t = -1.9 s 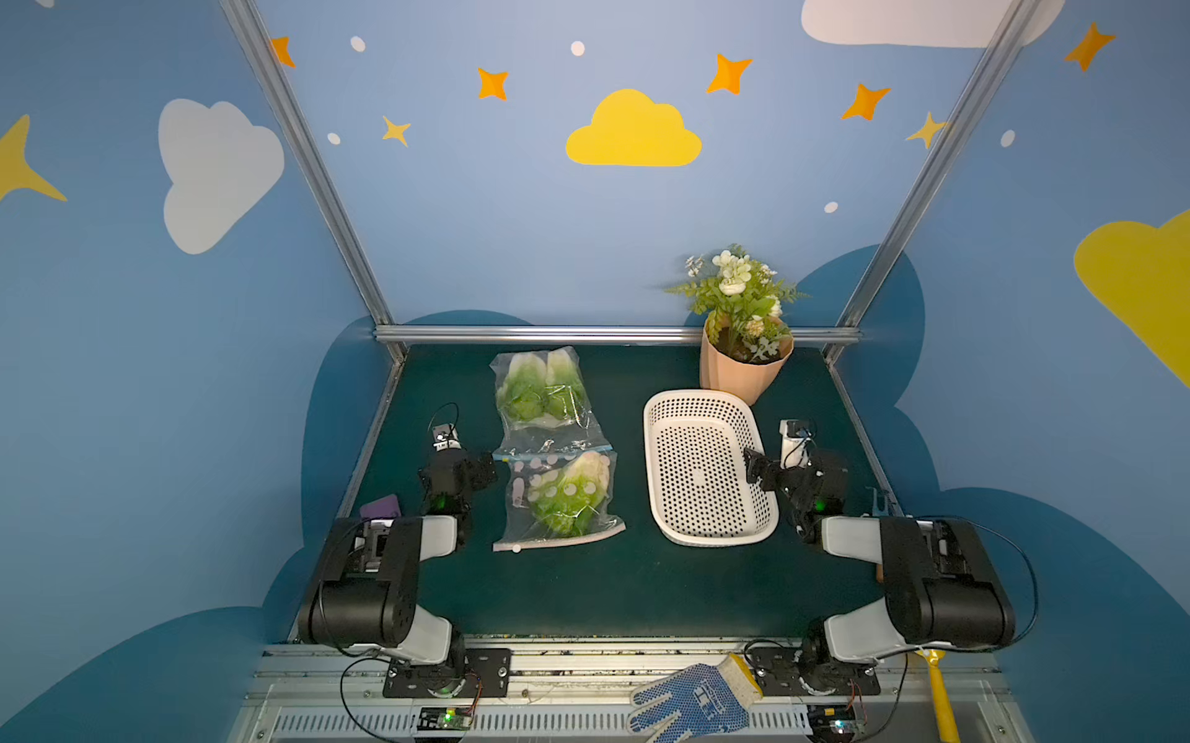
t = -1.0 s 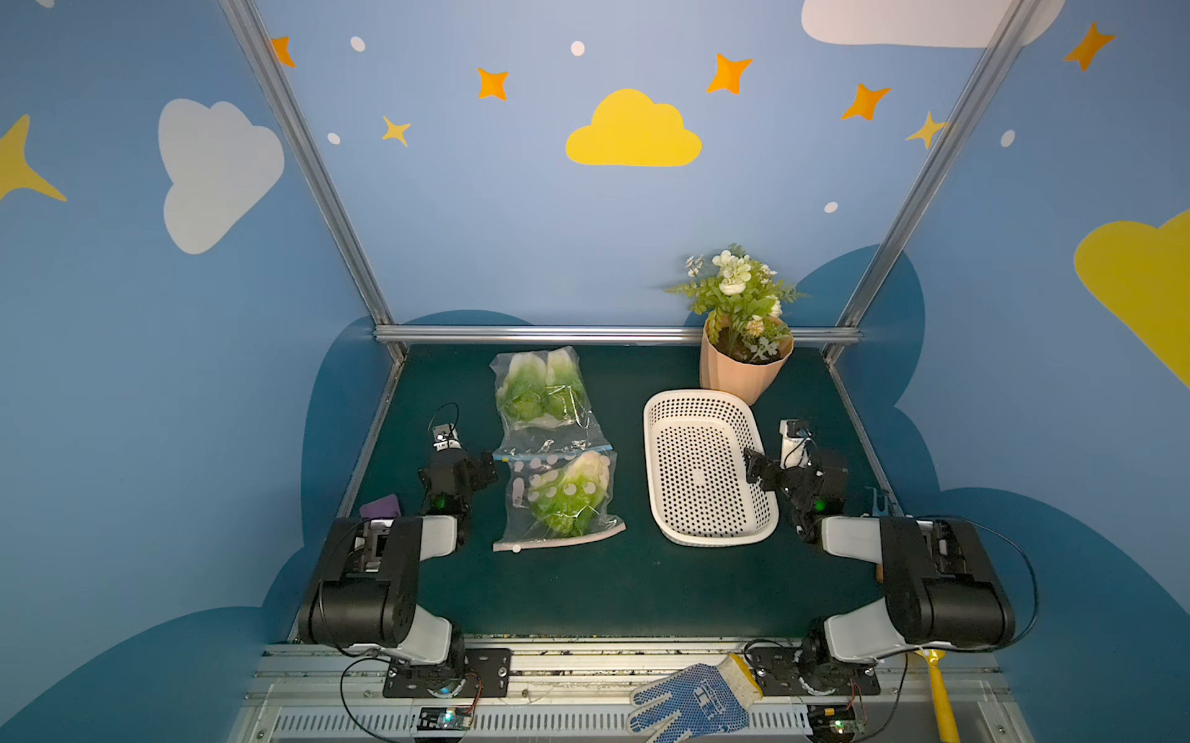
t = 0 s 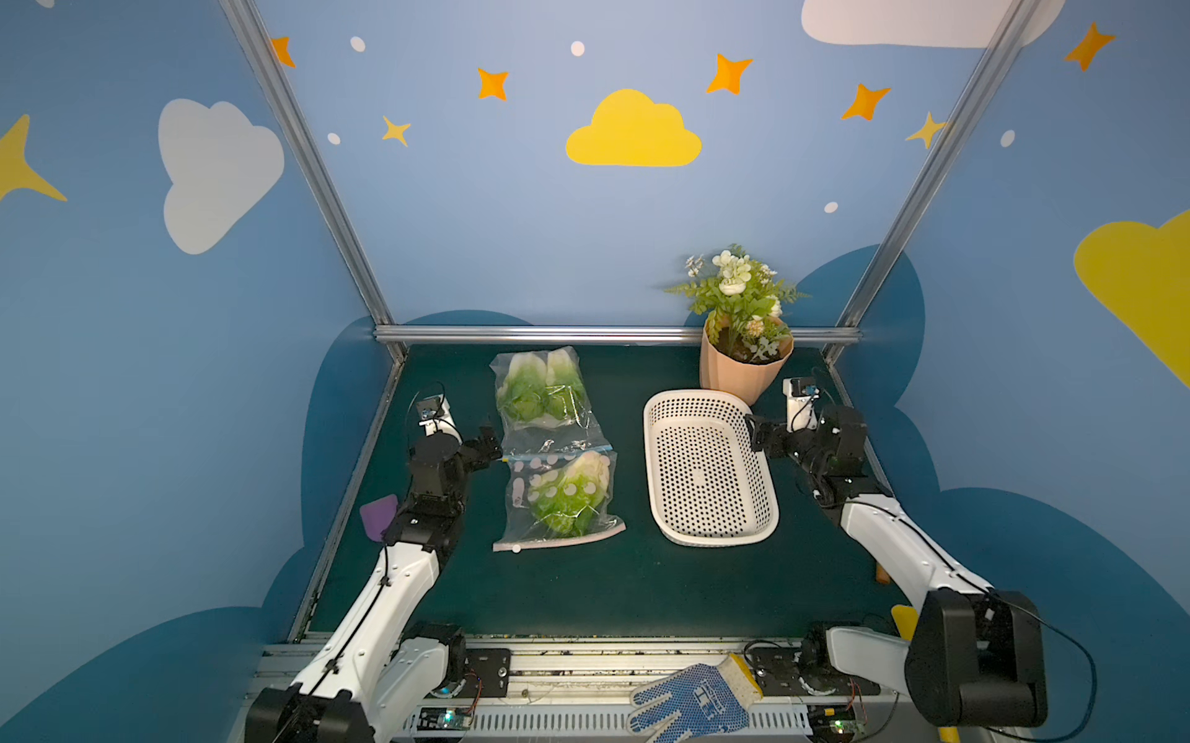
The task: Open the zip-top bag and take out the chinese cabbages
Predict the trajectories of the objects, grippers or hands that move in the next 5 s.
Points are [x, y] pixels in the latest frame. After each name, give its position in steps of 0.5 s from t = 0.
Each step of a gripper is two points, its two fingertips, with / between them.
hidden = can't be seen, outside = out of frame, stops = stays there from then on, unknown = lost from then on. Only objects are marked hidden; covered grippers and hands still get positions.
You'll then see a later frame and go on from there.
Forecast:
left gripper: [500, 451]/[495, 433] [517, 464]/[515, 429] [506, 484]/[503, 449] [495, 503]/[491, 469] [489, 515]/[483, 481] stops
right gripper: [753, 446]/[747, 418] [720, 494]/[694, 453] [654, 520]/[636, 485] [588, 546]/[579, 516] [545, 560]/[543, 535] [537, 558]/[538, 535] [530, 556]/[533, 535] [530, 551]/[533, 532] [532, 545]/[535, 529] [534, 539]/[537, 526] [537, 525]/[542, 513]

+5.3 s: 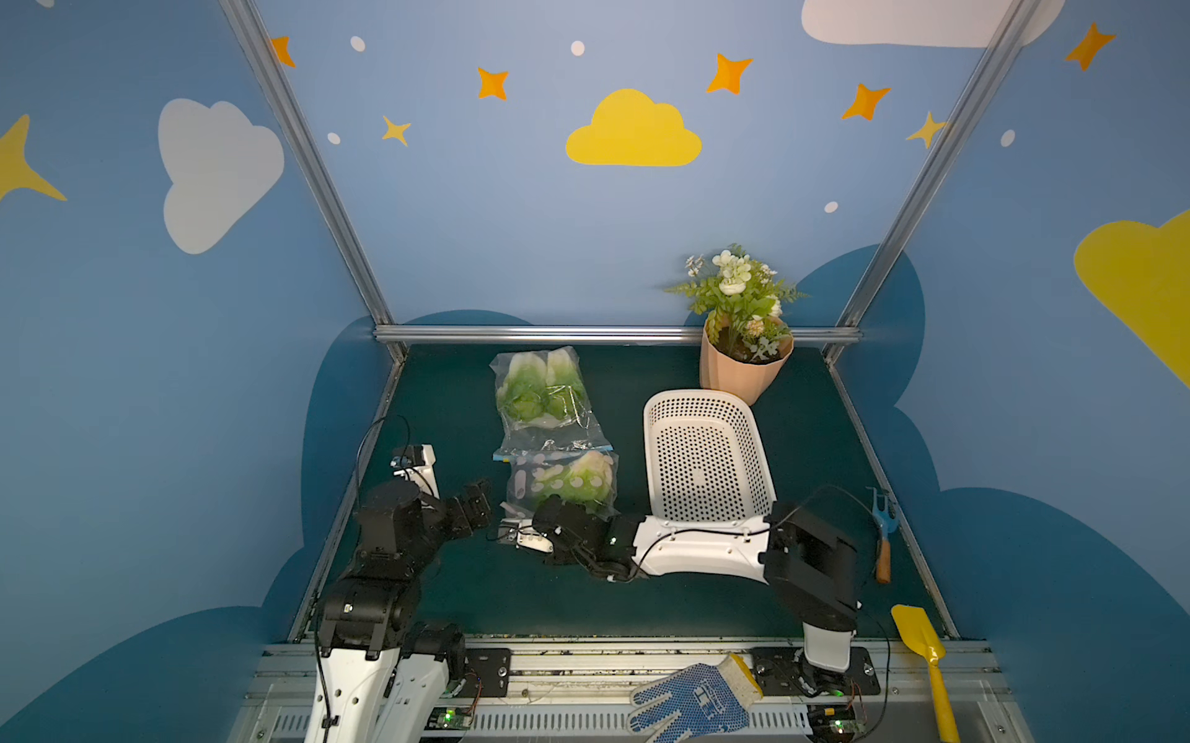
left gripper: [493, 515]/[487, 483] [510, 519]/[511, 487] [522, 519]/[533, 491] [529, 508]/[544, 483] [534, 498]/[546, 478] [537, 490]/[548, 474] stops
right gripper: [539, 516]/[545, 505] [571, 490]/[575, 481] [578, 491]/[579, 483] [565, 480]/[567, 475] stops

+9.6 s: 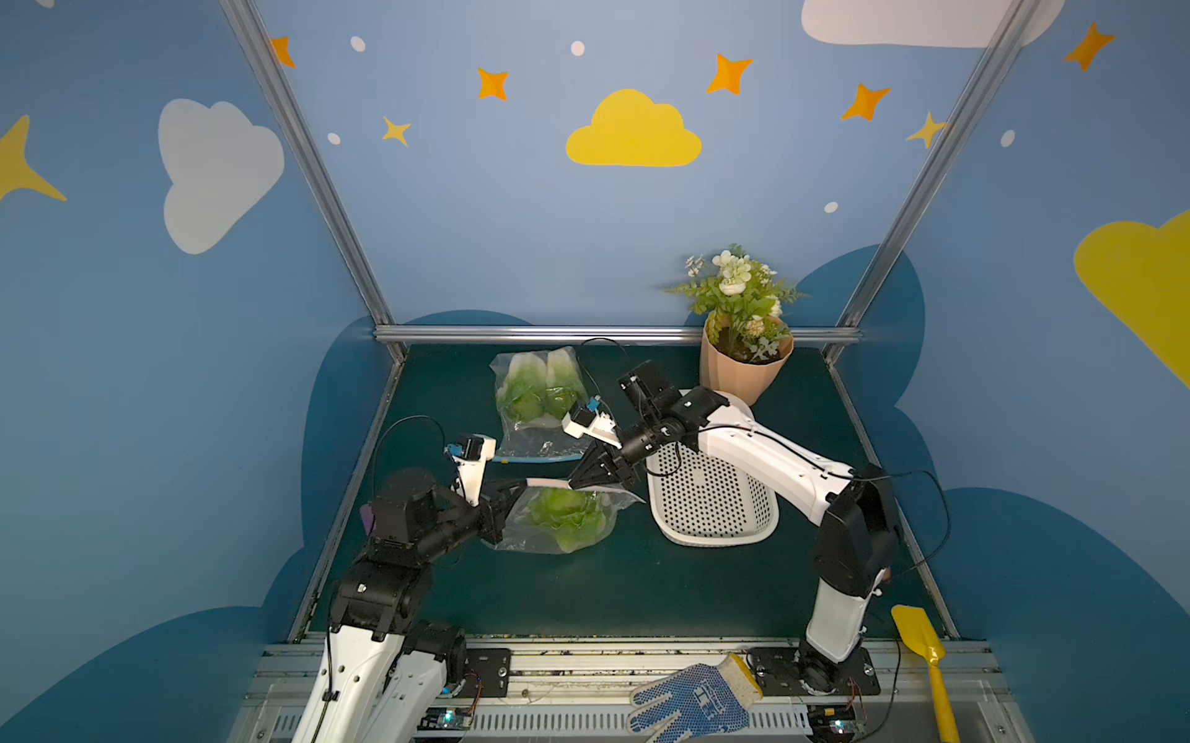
green chinese cabbage: [569, 515] [565, 515] [559, 511] [554, 508] [555, 508] [558, 510] [560, 513] [560, 516] [560, 516] [552, 509] [547, 504]
left gripper: [526, 485]/[526, 479] [517, 481]/[515, 476] [506, 478]/[505, 472] [498, 475]/[496, 469] [501, 476]/[499, 470] [515, 485]/[516, 474] [523, 498]/[532, 476] [533, 484]/[543, 461] stops
right gripper: [569, 487]/[569, 481] [582, 487]/[582, 481] [598, 483]/[598, 478] [612, 481]/[612, 476] [618, 478]/[618, 473] [611, 469]/[611, 464] [595, 459]/[595, 453] [593, 462]/[593, 456] [592, 463]/[592, 457] [595, 468]/[593, 450] [603, 473]/[599, 445]

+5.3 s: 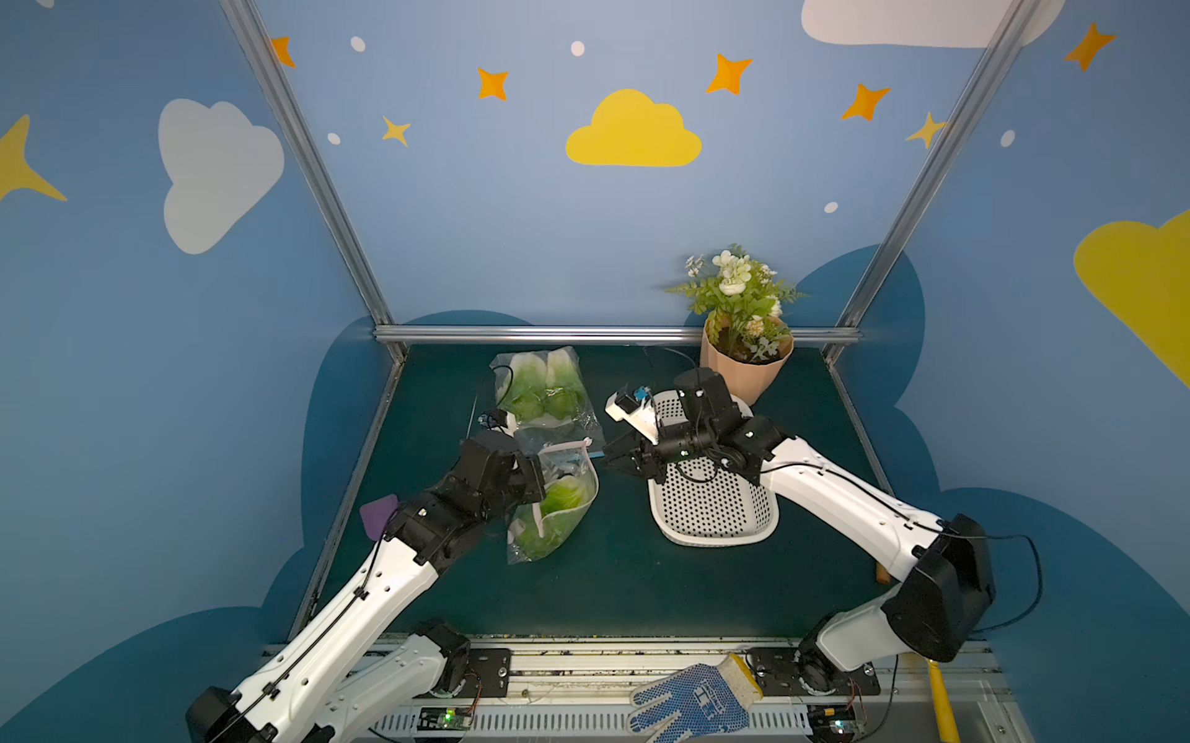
clear zip-top bag with pink dots: [552, 500] [558, 504] [564, 511] [562, 513] [562, 514] [565, 517] [573, 523] [581, 528] stops
green chinese cabbage: [552, 511] [558, 514] [566, 519] [562, 518] [560, 520] [562, 525] [572, 528] [581, 530] stops
left gripper: [541, 496]/[541, 474] [554, 500]/[554, 478] [562, 507]/[562, 484] [555, 515]/[553, 490] [553, 520]/[553, 496] [556, 522]/[554, 497] [556, 515]/[553, 485] [550, 506]/[547, 473] [521, 491]/[519, 463] [528, 469]/[541, 447] [530, 475]/[542, 458]
right gripper: [610, 472]/[606, 450] [587, 497]/[584, 485] [583, 516]/[578, 502] [576, 533]/[568, 517] [571, 533]/[563, 518] [574, 532]/[565, 517] [591, 529]/[584, 514] [607, 524]/[602, 509] [622, 516]/[616, 501] stops

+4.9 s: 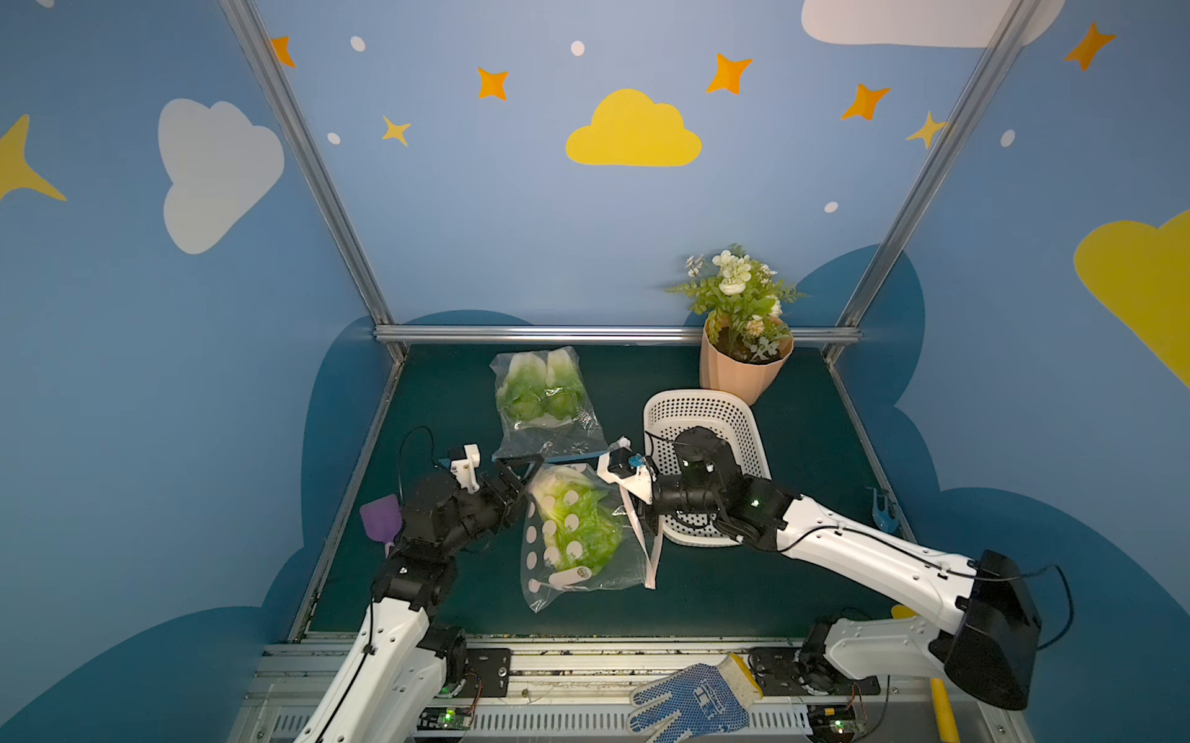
clear zip-top bag with pink dots: [586, 531] [584, 525] [580, 517] [571, 513] [570, 514] [577, 513] [572, 512] [559, 510] [554, 505] [555, 524] [571, 496]
green chinese cabbage: [580, 524] [580, 518] [582, 511] [587, 508] [600, 502] [618, 496] [621, 496] [614, 499] [606, 504] [598, 513] [608, 490]
left gripper: [530, 474]/[543, 457] [530, 481]/[539, 467] [530, 480]/[535, 473] [524, 484]/[526, 479] [518, 490]/[520, 484] [517, 492]/[518, 486] [512, 490]/[513, 484] [501, 480]/[500, 473] [501, 472]/[499, 461] [519, 496]/[508, 472] [519, 516]/[517, 494]
right gripper: [625, 513]/[619, 498] [623, 507]/[618, 492] [622, 503]/[616, 488] [620, 498]/[615, 485] [632, 491]/[629, 479] [651, 483]/[649, 472] [655, 484]/[653, 473] [647, 489]/[645, 481] [627, 489]/[627, 481] [614, 493]/[613, 486] [625, 477]/[623, 470]

